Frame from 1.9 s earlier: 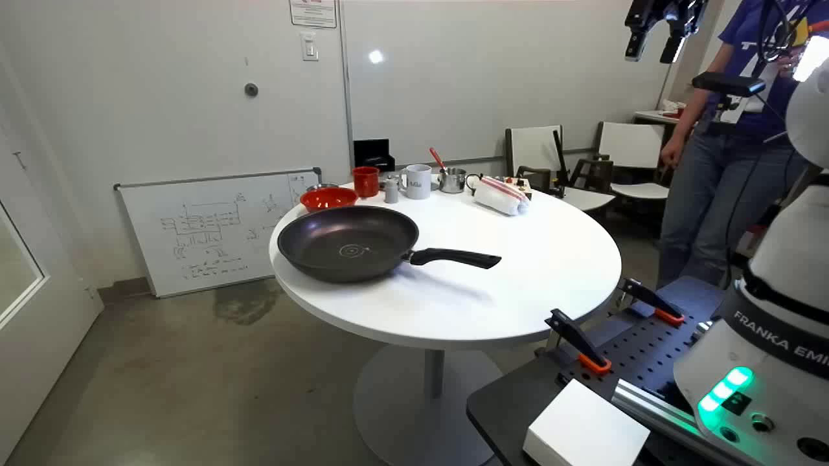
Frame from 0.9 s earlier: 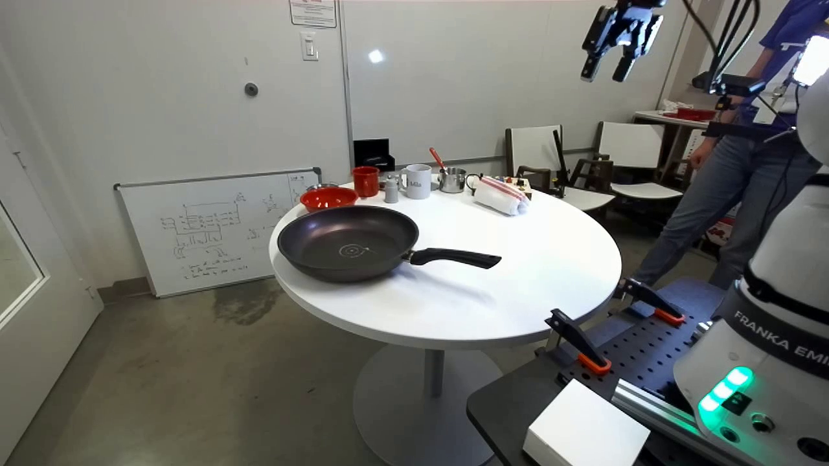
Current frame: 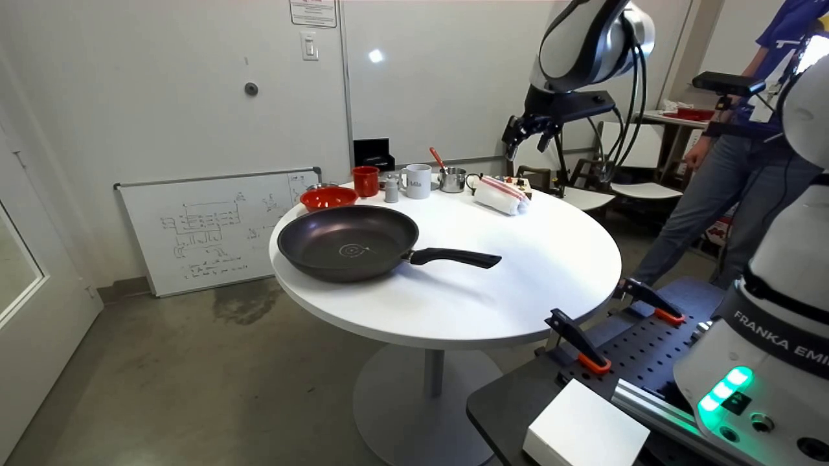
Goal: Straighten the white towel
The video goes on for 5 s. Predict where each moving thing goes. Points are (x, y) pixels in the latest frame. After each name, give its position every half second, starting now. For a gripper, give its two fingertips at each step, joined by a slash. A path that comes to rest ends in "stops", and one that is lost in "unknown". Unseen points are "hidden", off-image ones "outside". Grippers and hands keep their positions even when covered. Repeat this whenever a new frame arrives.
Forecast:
white towel with red stripes: (500, 195) (500, 195) (500, 195) (500, 195) (500, 195) (500, 195) (500, 195) (499, 195) (495, 191) (490, 169) (495, 149)
gripper: (538, 150)/(509, 158) (517, 158)/(489, 166) (519, 159)/(491, 167) (516, 173)/(489, 180) (528, 179)/(503, 186) (515, 179)/(493, 183) (521, 188)/(500, 190) (519, 198)/(506, 198) (508, 193)/(505, 193) (496, 165)/(493, 167) (508, 143)/(506, 146)

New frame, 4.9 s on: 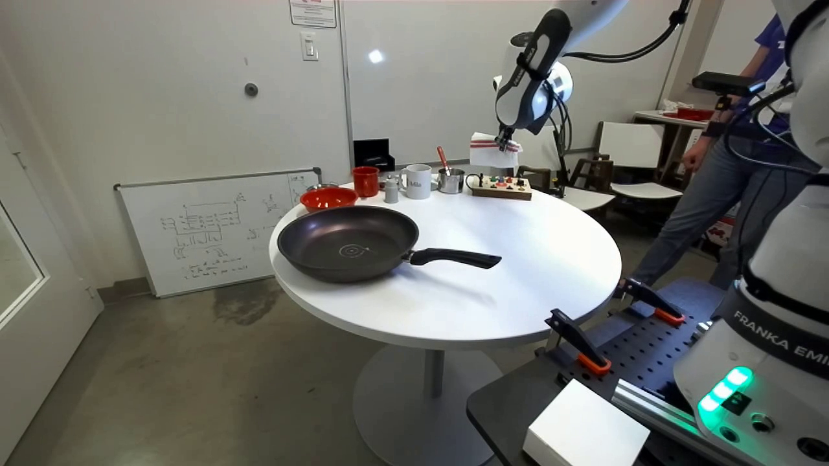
white towel with red stripes: (494, 150) (504, 145) (510, 147) (505, 163) (503, 179) (501, 193) (498, 209) (495, 221) (494, 230) (490, 226) (487, 222)
gripper: (504, 146)/(502, 149) (514, 139)/(513, 142) (525, 134)/(524, 136) (518, 157)/(517, 158) (515, 170)/(514, 171) (514, 185)/(513, 186) (510, 201)/(509, 202) (506, 216)/(504, 218) (505, 217)/(502, 222) (501, 217)/(501, 218) (494, 208)/(494, 209)

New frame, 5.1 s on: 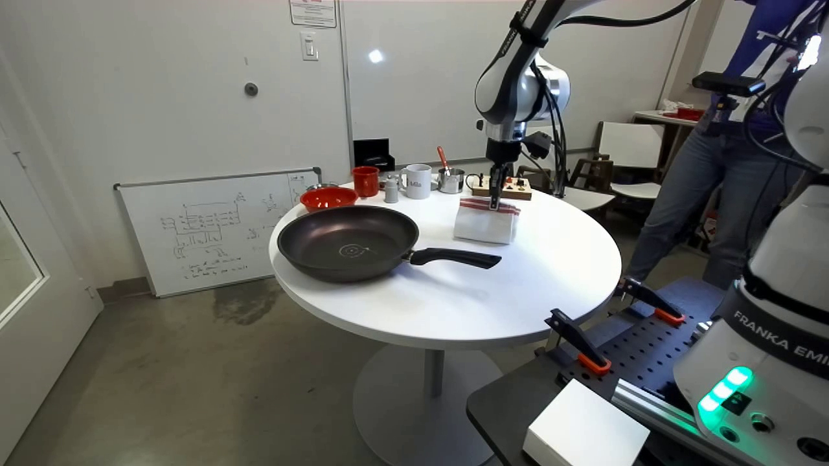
white towel with red stripes: (487, 221) (487, 221) (487, 221) (487, 221) (486, 215) (485, 202) (483, 190) (485, 180) (490, 175) stops
gripper: (494, 207)/(494, 209) (494, 206)/(494, 208) (495, 200)/(492, 209) (493, 204)/(492, 205) (493, 204)/(492, 204) (490, 187)/(489, 189) (493, 165)/(492, 167) (491, 135)/(489, 137) (494, 143)/(492, 145) (509, 139)/(508, 141) (504, 128)/(503, 129)

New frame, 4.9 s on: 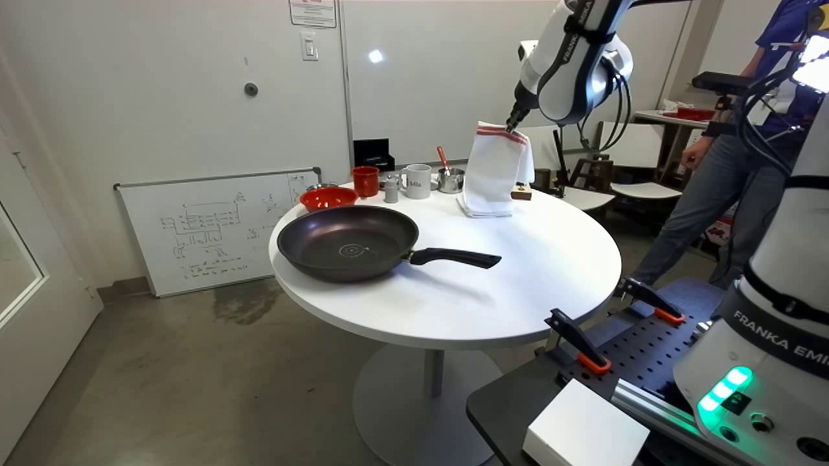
white towel with red stripes: (494, 170) (483, 184) (480, 205) (482, 229) (490, 249) (490, 255) (492, 251) (500, 252) (506, 252) stops
gripper: (508, 128)/(507, 130) (486, 153)/(485, 155) (464, 188)/(464, 189) (497, 253)/(498, 255) (501, 307)/(503, 308) (496, 303)/(509, 317) (503, 294)/(509, 312) (526, 295)/(518, 310) (544, 291)/(527, 305) (550, 286)/(530, 300) (551, 289)/(531, 302)

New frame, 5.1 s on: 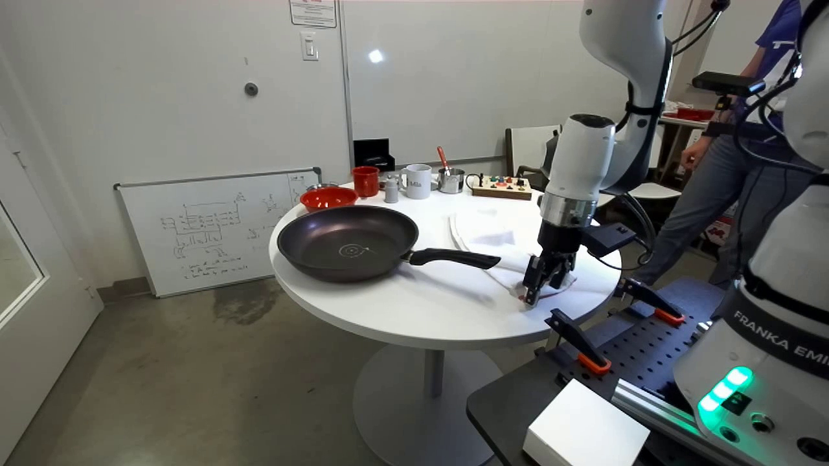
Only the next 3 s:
gripper: (553, 294)/(532, 306) (544, 273)/(518, 279) (510, 185)/(484, 191) (495, 173)/(468, 183) (504, 183)/(476, 191) (509, 196)/(484, 201) (506, 193)/(482, 200)

